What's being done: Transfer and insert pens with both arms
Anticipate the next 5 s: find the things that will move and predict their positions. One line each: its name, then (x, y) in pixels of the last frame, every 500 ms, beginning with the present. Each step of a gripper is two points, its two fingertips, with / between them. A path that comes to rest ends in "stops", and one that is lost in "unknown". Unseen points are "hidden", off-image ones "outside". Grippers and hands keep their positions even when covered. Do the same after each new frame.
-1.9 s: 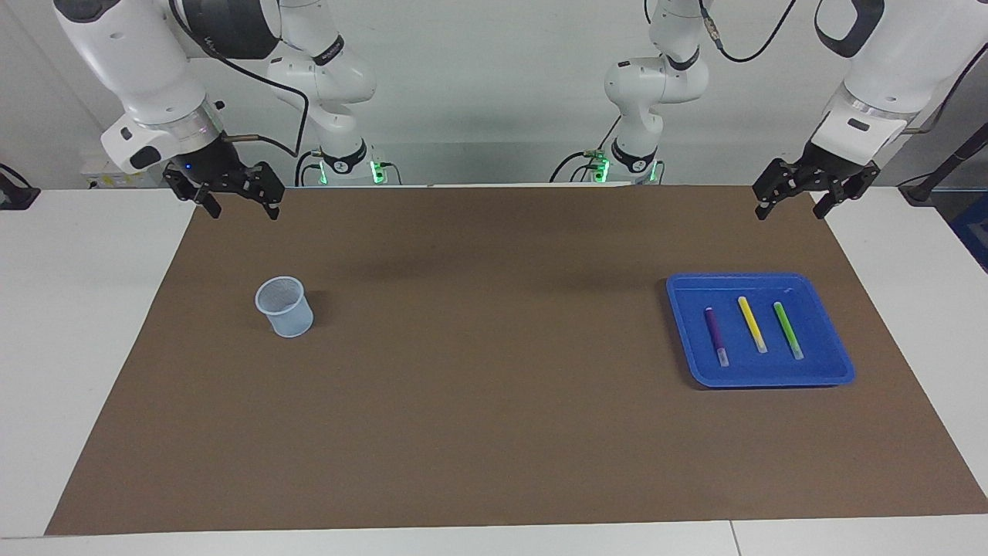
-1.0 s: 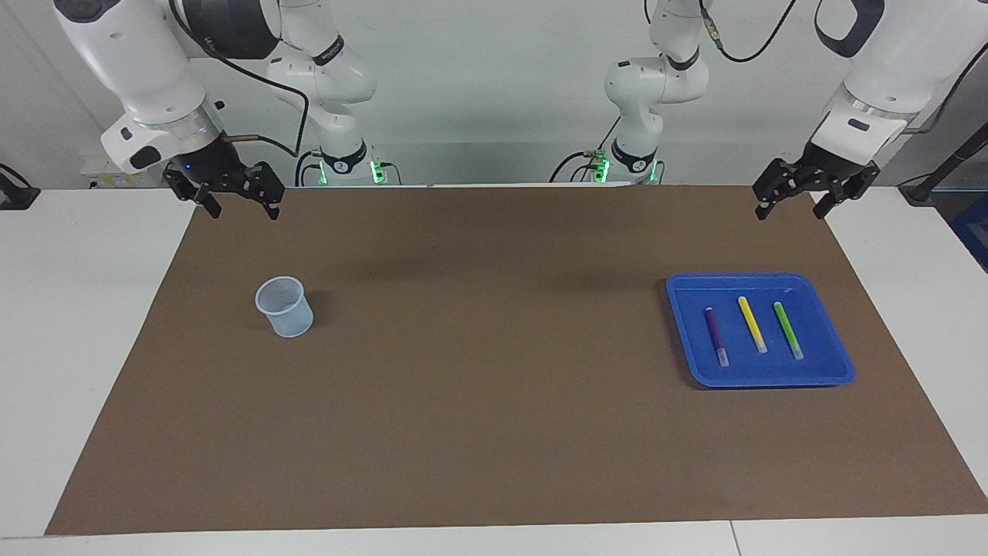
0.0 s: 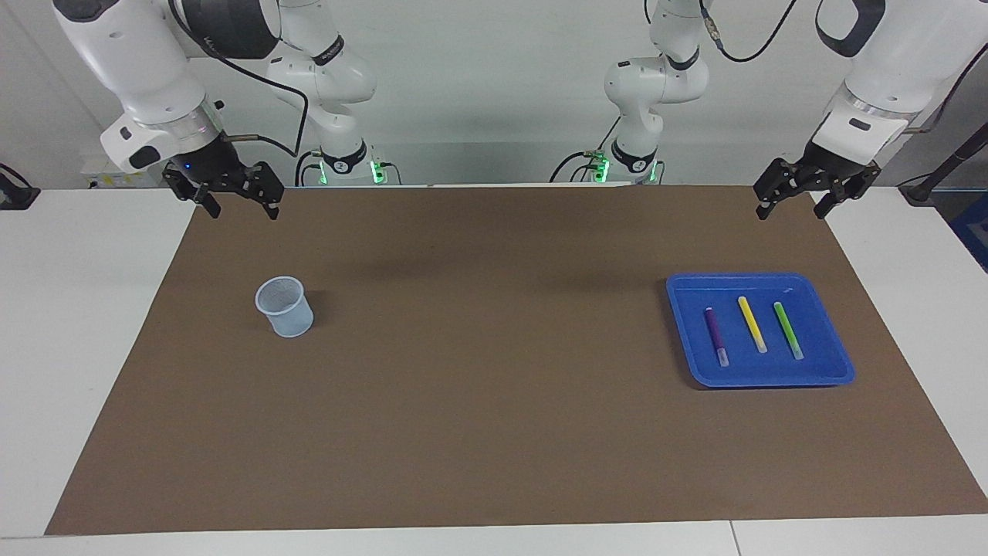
robot's left gripper: (765, 214)/(819, 213) (765, 215)/(819, 213) (770, 215)/(824, 213) (769, 235)/(820, 231) (759, 253)/(807, 249) (749, 276)/(795, 272) (742, 307)/(787, 303) (732, 332)/(776, 328) (725, 347)/(766, 343) (719, 353)/(759, 349) (713, 356)/(749, 353)

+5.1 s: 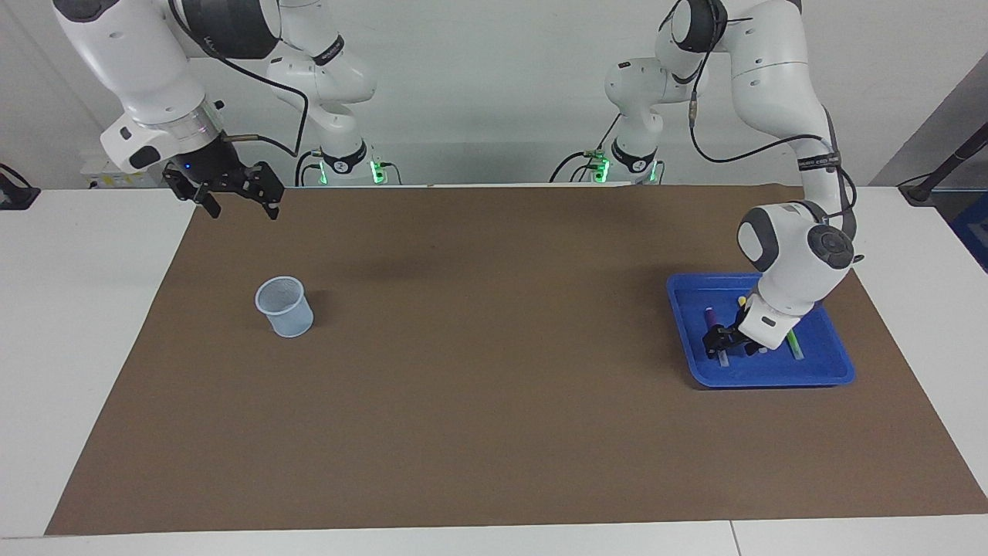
purple pen: (716, 337) (716, 337) (717, 337) (720, 335) (724, 331) (726, 326) (717, 323) (718, 323) (720, 315) (704, 317) (669, 311)
robot's left gripper: (712, 357)/(748, 353) (715, 358)/(739, 356) (723, 358)/(730, 358) (723, 358)/(730, 358) (731, 354)/(738, 353) (734, 348)/(741, 346) (728, 346)/(733, 343) (738, 345)/(742, 341) (753, 335)/(754, 330) (731, 334)/(731, 327) (699, 323)/(696, 316)
robot's right gripper: (219, 214)/(273, 215) (219, 214)/(273, 215) (219, 214)/(273, 215) (219, 214)/(273, 215) (219, 214)/(273, 215) (221, 214)/(275, 215) (246, 210)/(301, 209) (272, 211)/(325, 206) (279, 218)/(332, 208) (300, 229)/(351, 216) (328, 229)/(375, 222)

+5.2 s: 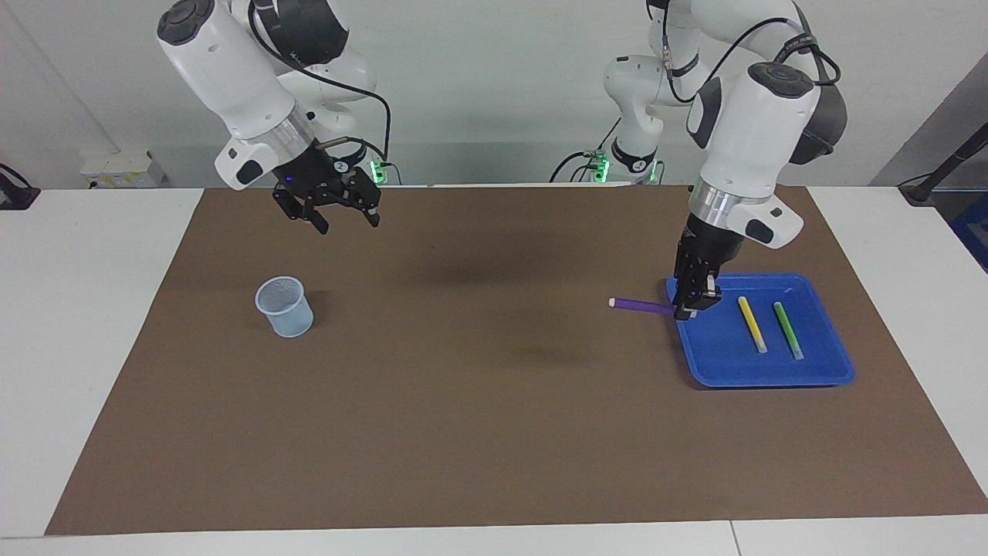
purple pen: (651, 307) (628, 296) (613, 293) (611, 288) (605, 285) (599, 281) (594, 278) stops
robot's left gripper: (682, 317)/(679, 310) (657, 303)/(654, 297) (643, 298)/(639, 292) (644, 293)/(640, 287) (640, 290)/(636, 284) (631, 284)/(626, 279) (625, 281)/(621, 276) stops
robot's right gripper: (328, 230)/(375, 223) (354, 232)/(397, 227) (392, 266)/(407, 267) (511, 278)/(524, 279) (536, 268)/(550, 268) (559, 264)/(574, 260) (561, 270)/(575, 267) (562, 277)/(572, 274) (567, 278)/(573, 276) stops

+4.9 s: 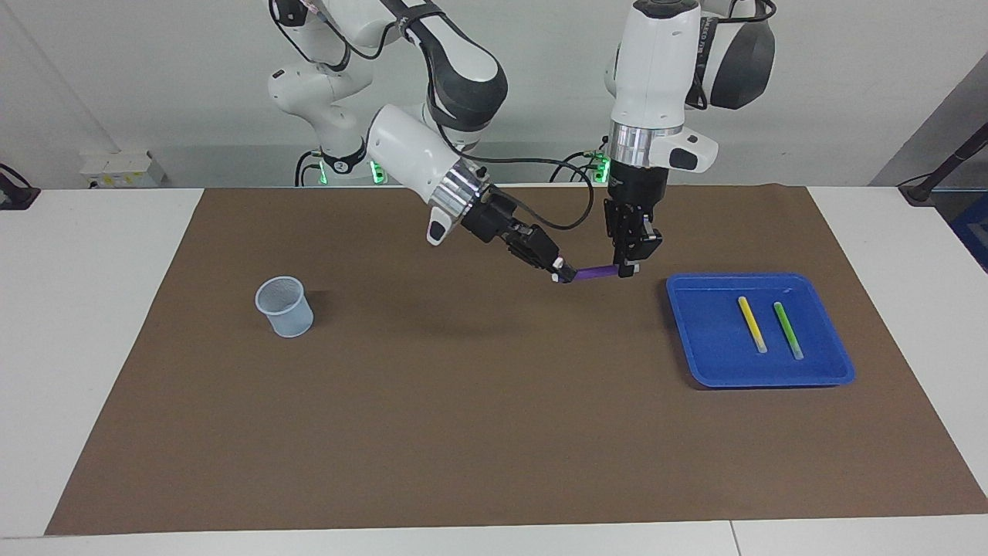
purple pen: (594, 273) (592, 275) (583, 283) (543, 293) (456, 281) (357, 266) (304, 274) (289, 292) (288, 304) (287, 312) (287, 314)
robot's left gripper: (627, 275)/(623, 270) (631, 276)/(621, 264) (645, 276)/(618, 247) (690, 285)/(680, 253) (721, 285)/(737, 259) (741, 273)/(775, 258) (749, 276)/(789, 268) (753, 294)/(794, 290) (753, 309)/(795, 308) (753, 326)/(792, 327) (752, 338)/(790, 338)
robot's right gripper: (570, 278)/(573, 277) (568, 279)/(572, 278) (561, 287)/(565, 285) (537, 300)/(544, 298) (445, 292)/(453, 290) (353, 277)/(362, 274) (294, 288)/(303, 284) (283, 305)/(293, 301) (283, 304)/(292, 300) (270, 301)/(292, 292) (257, 295)/(304, 276)

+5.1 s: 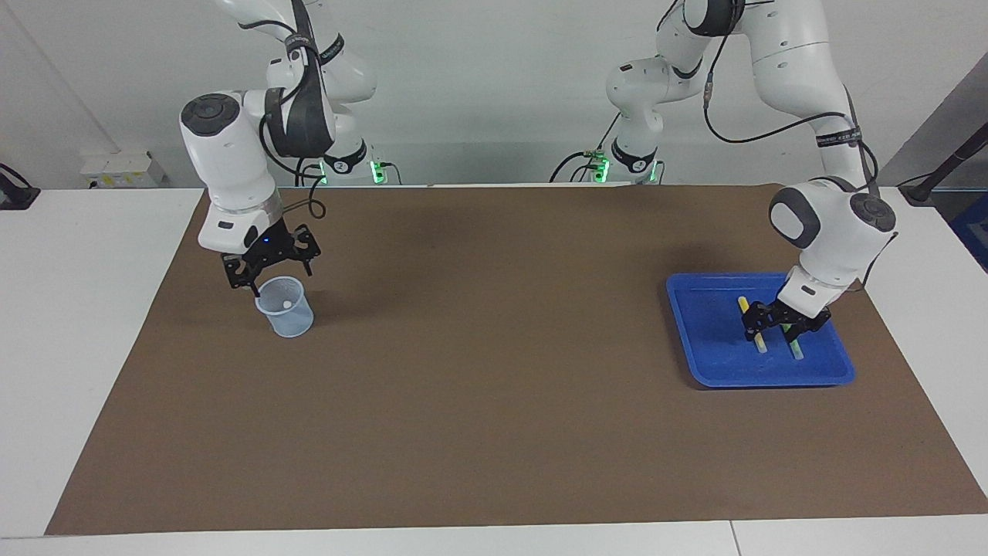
yellow pen: (752, 324) (752, 324) (752, 324) (755, 324) (758, 324) (760, 324) (766, 320) (761, 308) (752, 297) (735, 285) (696, 274)
robot's left gripper: (752, 339)/(790, 339) (751, 343)/(785, 344) (754, 344)/(781, 345) (760, 346)/(774, 346) (763, 347)/(770, 347) (766, 346)/(774, 347) (773, 343)/(780, 343) (775, 333)/(781, 331) (777, 315)/(782, 311) (765, 304)/(766, 299) (728, 285)/(726, 278)
robot's right gripper: (261, 294)/(308, 274) (314, 284)/(361, 269) (343, 275)/(389, 266) (362, 268)/(405, 264) (363, 267)/(405, 264) (363, 267)/(405, 264) (363, 267)/(405, 264) (363, 267)/(405, 264) (363, 267)/(405, 264) (375, 264)/(414, 261) (413, 260)/(442, 261)

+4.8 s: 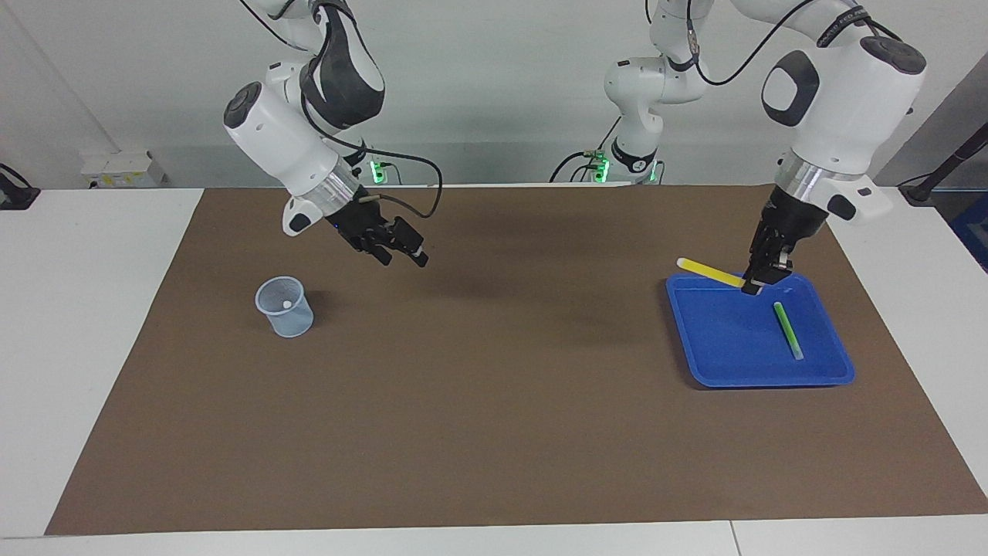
yellow pen: (719, 276) (669, 271) (636, 268) (613, 263) (610, 261) (606, 260) (605, 258) stops
robot's left gripper: (752, 291)/(751, 285) (701, 282)/(698, 277) (668, 274)/(663, 269) (645, 266)/(640, 261) (641, 262)/(636, 257) (639, 261)/(634, 257) (640, 260)/(635, 256) stops
robot's right gripper: (391, 262)/(424, 263) (427, 259)/(453, 261) (474, 254)/(495, 258) (512, 239)/(532, 240) (544, 247)/(565, 247) (562, 244)/(580, 244) (563, 250)/(578, 250) (565, 258)/(577, 258) (573, 254)/(585, 253) (576, 259)/(583, 259) (578, 260)/(582, 260)

